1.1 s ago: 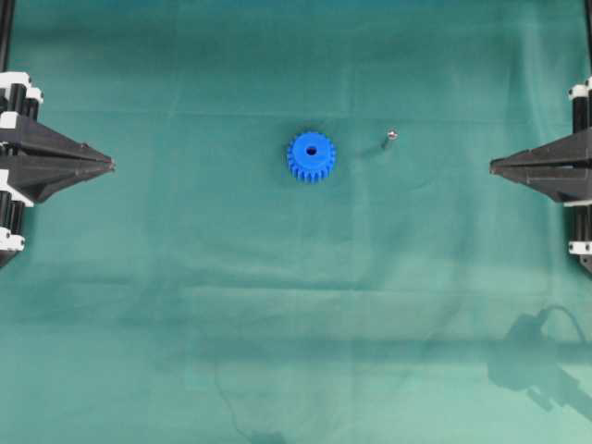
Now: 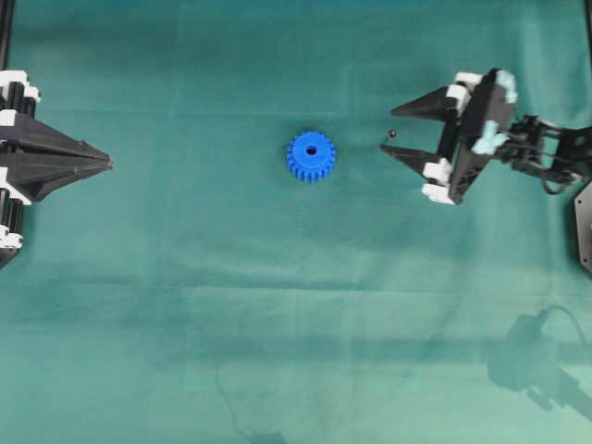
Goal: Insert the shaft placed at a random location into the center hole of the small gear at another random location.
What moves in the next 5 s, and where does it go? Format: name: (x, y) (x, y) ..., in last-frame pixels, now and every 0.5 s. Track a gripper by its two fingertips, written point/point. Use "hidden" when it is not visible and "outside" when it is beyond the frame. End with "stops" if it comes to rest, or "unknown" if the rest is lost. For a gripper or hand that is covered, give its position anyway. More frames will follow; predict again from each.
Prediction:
small metal shaft: (389, 140) (389, 140) (389, 140) (372, 139) (344, 137) (315, 136) (310, 140) (312, 144) (312, 148) stops
robot's right gripper: (367, 146)/(383, 102) (363, 145)/(377, 110) (370, 134)/(375, 121) (366, 122)/(371, 109) (348, 124)/(353, 111) (291, 132)/(295, 118) (284, 135)/(288, 121) (286, 140)/(290, 126) (287, 143)/(291, 130) (287, 146)/(291, 133) (282, 162)/(296, 116)

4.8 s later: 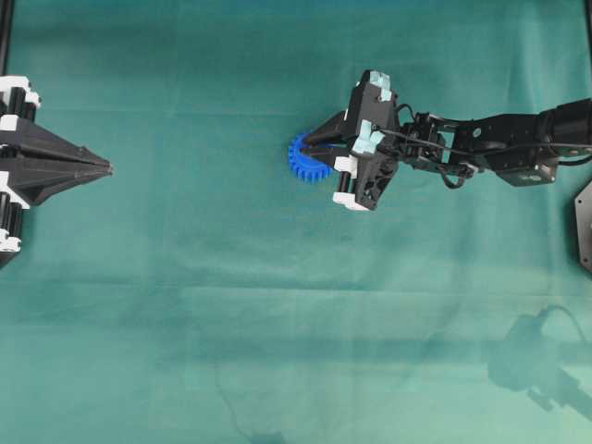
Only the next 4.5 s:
robot's right gripper: (286, 148)/(291, 131) (280, 163)/(296, 113) (277, 151)/(293, 98) (287, 149)/(303, 94) (376, 169)/(388, 111) (454, 183)/(462, 123) (463, 185)/(471, 125) stops

